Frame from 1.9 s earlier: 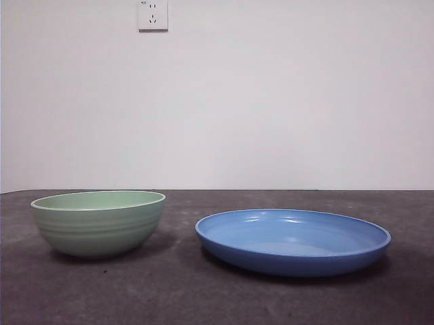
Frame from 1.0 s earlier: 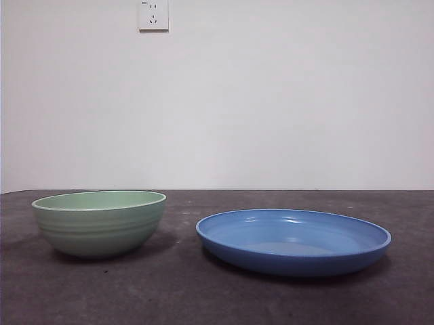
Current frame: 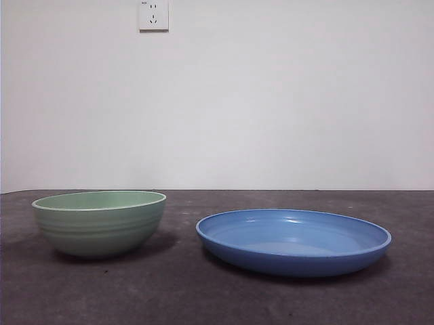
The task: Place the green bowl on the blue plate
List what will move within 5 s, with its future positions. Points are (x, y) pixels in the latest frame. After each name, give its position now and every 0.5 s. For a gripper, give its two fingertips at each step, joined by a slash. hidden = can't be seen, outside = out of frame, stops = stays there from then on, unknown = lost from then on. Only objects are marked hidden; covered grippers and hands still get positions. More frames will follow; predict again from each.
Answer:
green bowl: (99, 223) (99, 223) (99, 223) (99, 223) (99, 223) (99, 223) (99, 223) (99, 223) (88, 223) (141, 163) (223, 148)
left gripper: outside outside outside (0, 53)/(37, 26) (0, 106)/(45, 80) (0, 185)/(68, 158) (6, 234)/(78, 216) (32, 232)/(59, 224) (41, 226)/(50, 223) (96, 160)/(102, 158) (176, 146)/(181, 143)

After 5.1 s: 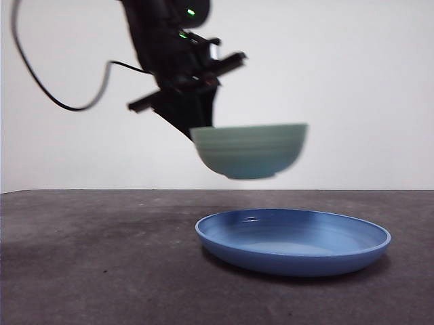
green bowl: (249, 150) (292, 215) (290, 220) stops
left gripper: (201, 148)/(206, 146) (237, 206)/(242, 204) (236, 214)/(242, 212) (202, 135)/(260, 115) outside outside outside outside outside outside outside
right gripper: outside outside outside outside outside outside outside outside (394, 68)/(433, 107) (380, 113)/(428, 152) (357, 188)/(400, 219)

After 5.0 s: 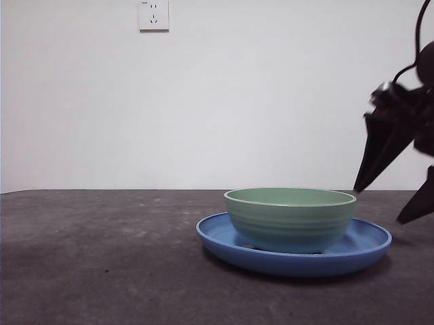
green bowl: (290, 221) (290, 221) (294, 220) (217, 180) (182, 204) (179, 224) stops
blue plate: (294, 242) (294, 242) (295, 241) (215, 202) (180, 227) (176, 246) stops
right gripper: (356, 192)/(399, 221) (357, 240)/(373, 246) (358, 236)/(365, 240) (286, 200)/(292, 203) (256, 220)/(263, 223) (257, 176)/(276, 185) (287, 64)/(329, 91) (344, 6)/(394, 24) outside outside outside

